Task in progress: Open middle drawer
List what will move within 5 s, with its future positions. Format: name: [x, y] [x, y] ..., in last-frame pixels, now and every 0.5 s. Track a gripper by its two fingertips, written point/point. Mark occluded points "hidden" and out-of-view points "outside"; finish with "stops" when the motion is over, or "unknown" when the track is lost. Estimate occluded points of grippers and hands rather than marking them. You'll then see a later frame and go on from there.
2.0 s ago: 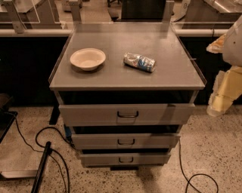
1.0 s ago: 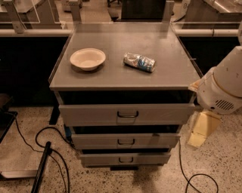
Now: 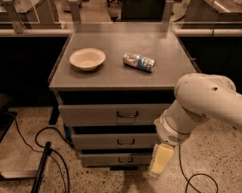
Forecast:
robot gripper with yellow fingers: [154, 175]/[154, 122] [143, 177]/[145, 127] [133, 179]/[137, 131] [126, 179]/[130, 134] [122, 182]/[127, 138] [118, 181]/[125, 140] [117, 181]/[125, 141] [113, 179]/[121, 140] [109, 178]/[118, 139] [109, 176]/[118, 138] [112, 177]/[120, 139]

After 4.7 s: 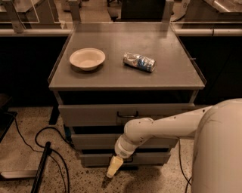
gray drawer with black handle: [125, 138] [125, 138] [125, 138] [125, 138] [125, 138] [125, 140] [126, 144] [126, 144] [126, 144] [126, 144] [126, 149]
robot gripper with yellow fingers: [109, 176]/[118, 138] [113, 177]/[121, 139] [114, 175]/[122, 138] [114, 173]/[121, 137] [113, 176]/[120, 138] [114, 181]/[120, 143] [119, 191]/[121, 156] [117, 191]/[121, 152] [117, 183]/[123, 144] [119, 184]/[125, 145] [124, 191]/[129, 152]

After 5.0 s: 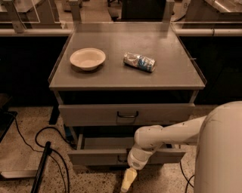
gray drawer with black handle: [126, 149] [126, 148] [126, 149] [126, 149] [126, 149] [126, 149] [126, 149] [126, 149] [127, 153] [127, 157] [127, 157]
robot gripper with yellow fingers: [124, 191]/[129, 152] [124, 191]/[129, 151] [128, 191]/[132, 154] [132, 191]/[134, 157] [129, 191]/[133, 155] [124, 191]/[128, 151] [121, 191]/[125, 149] [120, 191]/[123, 150] [126, 191]/[129, 157] [133, 191]/[135, 162] [132, 191]/[133, 160]

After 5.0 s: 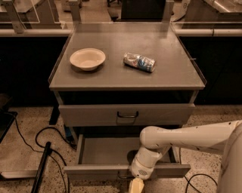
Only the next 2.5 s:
gray drawer with black handle: [127, 157] [127, 157] [127, 157] [127, 157] [127, 157] [127, 163]
robot gripper with yellow fingers: [132, 191]/[133, 160] [131, 191]/[132, 157] [130, 191]/[131, 158] [130, 191]/[132, 160] [130, 191]/[132, 162] [137, 191]/[137, 173]

